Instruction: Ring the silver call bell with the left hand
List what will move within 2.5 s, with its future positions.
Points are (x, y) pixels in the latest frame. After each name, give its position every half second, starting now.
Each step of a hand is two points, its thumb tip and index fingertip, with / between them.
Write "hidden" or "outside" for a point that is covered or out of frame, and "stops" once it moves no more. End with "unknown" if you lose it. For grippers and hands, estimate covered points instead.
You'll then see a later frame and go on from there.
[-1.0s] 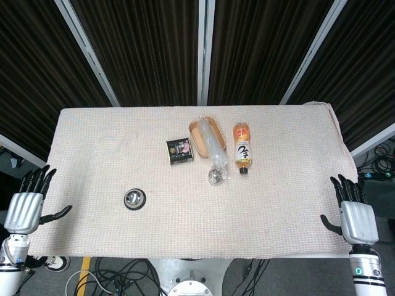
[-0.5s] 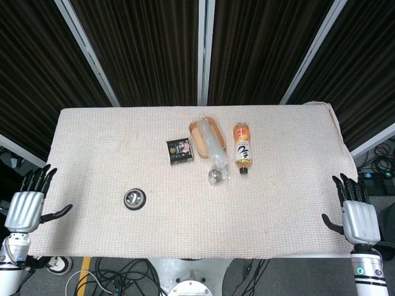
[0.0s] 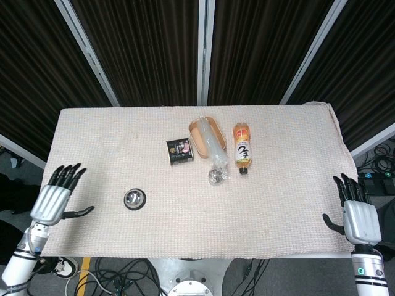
left robot hand: (94, 207)/(86, 168) (130, 214)/(128, 179) (140, 222)/(140, 188) (142, 226)/(142, 193) (142, 230)/(143, 197) (142, 232)/(143, 199)

